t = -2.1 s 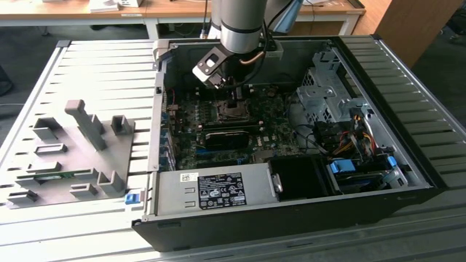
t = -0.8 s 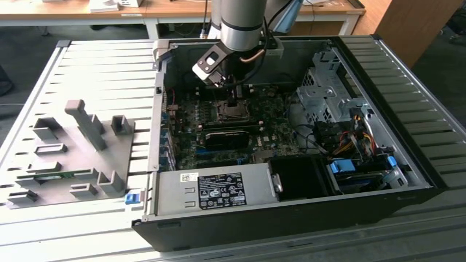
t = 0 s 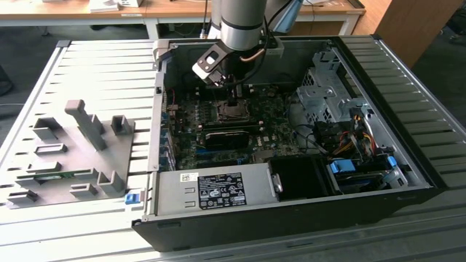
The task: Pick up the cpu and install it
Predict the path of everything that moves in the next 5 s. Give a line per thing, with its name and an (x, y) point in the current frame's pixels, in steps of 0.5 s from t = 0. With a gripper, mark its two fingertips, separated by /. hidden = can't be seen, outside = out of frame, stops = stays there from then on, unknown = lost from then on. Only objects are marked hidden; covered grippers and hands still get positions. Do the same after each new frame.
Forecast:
gripper: (234, 109)/(233, 109) (234, 109)/(233, 108) (234, 108)/(234, 108) (234, 108)/(234, 108) (234, 107)/(234, 107) (234, 106)/(234, 106) (234, 104)/(234, 104) (234, 101)/(234, 101) (234, 98)/(234, 98) (234, 91)/(234, 91) (234, 89)/(234, 89)

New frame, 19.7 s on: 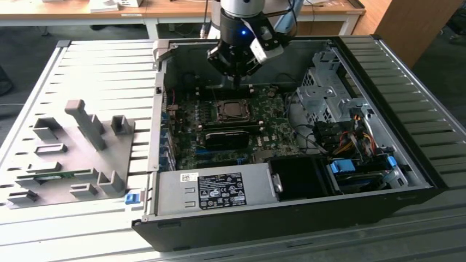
gripper: (237, 92)/(236, 92) (234, 92)/(233, 92) (228, 94)/(227, 94) (220, 95)/(220, 95) (215, 96)/(215, 96) (212, 95)/(211, 95) (210, 94)/(210, 94) (208, 95)/(208, 95) (207, 92)/(206, 92) (206, 90)/(206, 90) (211, 90)/(211, 90)

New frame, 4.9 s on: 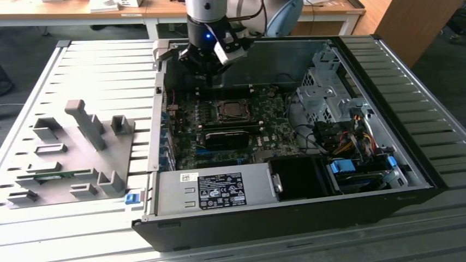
thin metal CPU socket lever: (216, 92) (224, 94) (230, 95) stops
gripper: (209, 90)/(209, 90) (218, 89)/(217, 89) (219, 89)/(219, 89) (219, 88)/(218, 88) (221, 89)/(221, 89) (223, 91)/(223, 91) (224, 93)/(223, 93) (226, 94)/(225, 94) (228, 93)/(228, 94) stops

